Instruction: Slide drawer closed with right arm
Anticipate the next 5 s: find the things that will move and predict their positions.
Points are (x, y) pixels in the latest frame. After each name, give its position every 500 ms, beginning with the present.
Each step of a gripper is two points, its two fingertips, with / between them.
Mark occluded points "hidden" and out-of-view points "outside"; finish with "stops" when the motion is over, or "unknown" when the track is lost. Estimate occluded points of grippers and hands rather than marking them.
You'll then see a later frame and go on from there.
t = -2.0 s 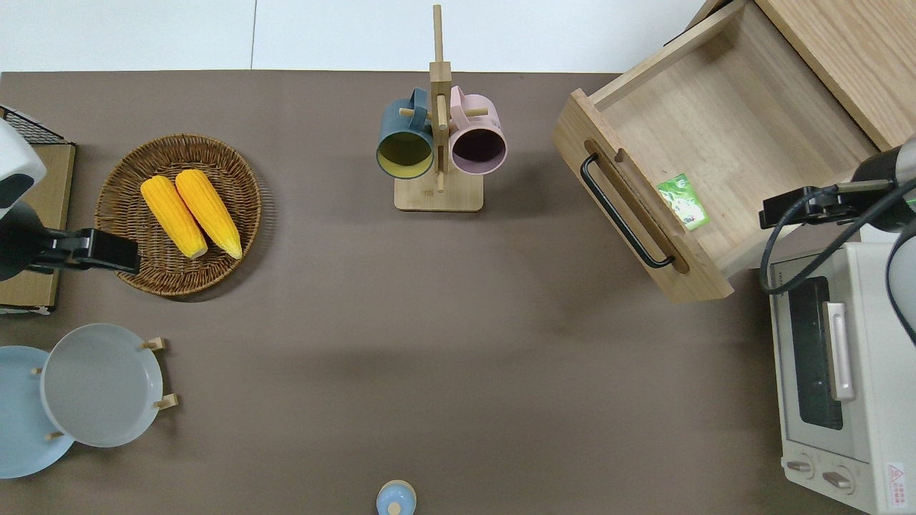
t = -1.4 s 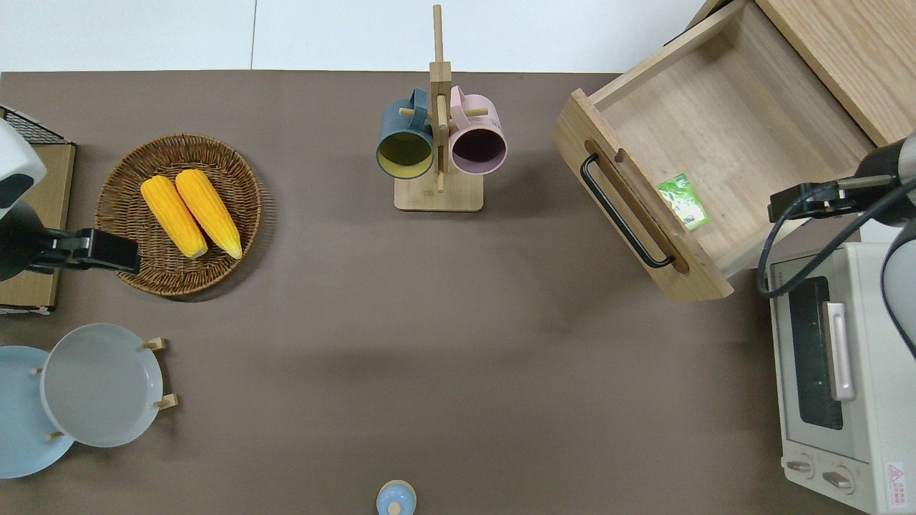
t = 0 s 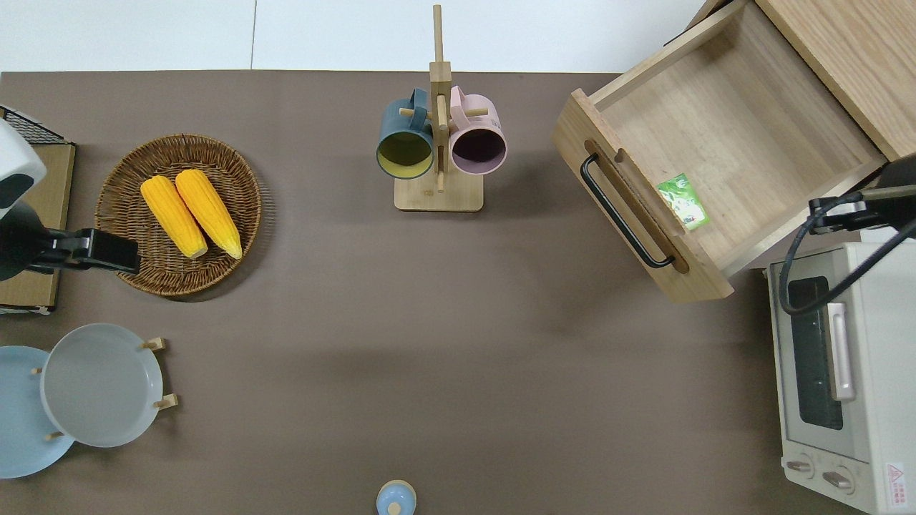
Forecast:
wooden drawer with black handle: (720, 152) (720, 152) (720, 152) (720, 152) (720, 152) (720, 152) (720, 152) (720, 152) (738, 139) (758, 126) (778, 113)
right gripper: (813, 206)/(813, 223) (736, 217)/(736, 236) (704, 217)/(704, 237) (614, 228)/(620, 246) (599, 224)/(607, 242) (602, 218)/(611, 234) (609, 212)/(619, 226) (616, 205)/(626, 218) (637, 192)/(647, 204) (658, 178)/(668, 190) (679, 164)/(689, 177)

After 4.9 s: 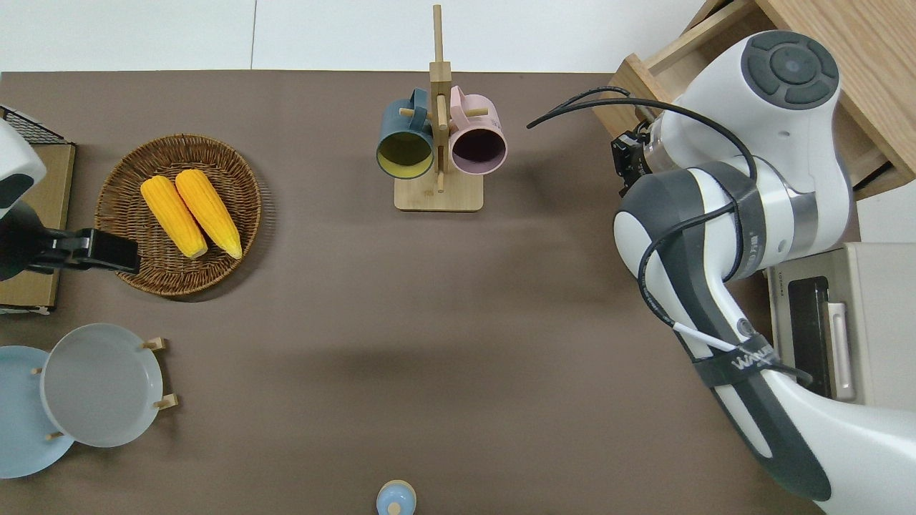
wooden drawer with black handle: (773, 116) (791, 103) (814, 87) (844, 67) (862, 54) (869, 49) stops
right gripper: (674, 167)/(684, 180) (693, 155)/(703, 168) (717, 139)/(727, 152) (748, 118)/(758, 131) (766, 105)/(776, 118) (772, 101)/(782, 114) (773, 100)/(783, 113) (742, 115)/(752, 129) (695, 144)/(704, 159) (681, 171)/(688, 188) (709, 209)/(712, 227)

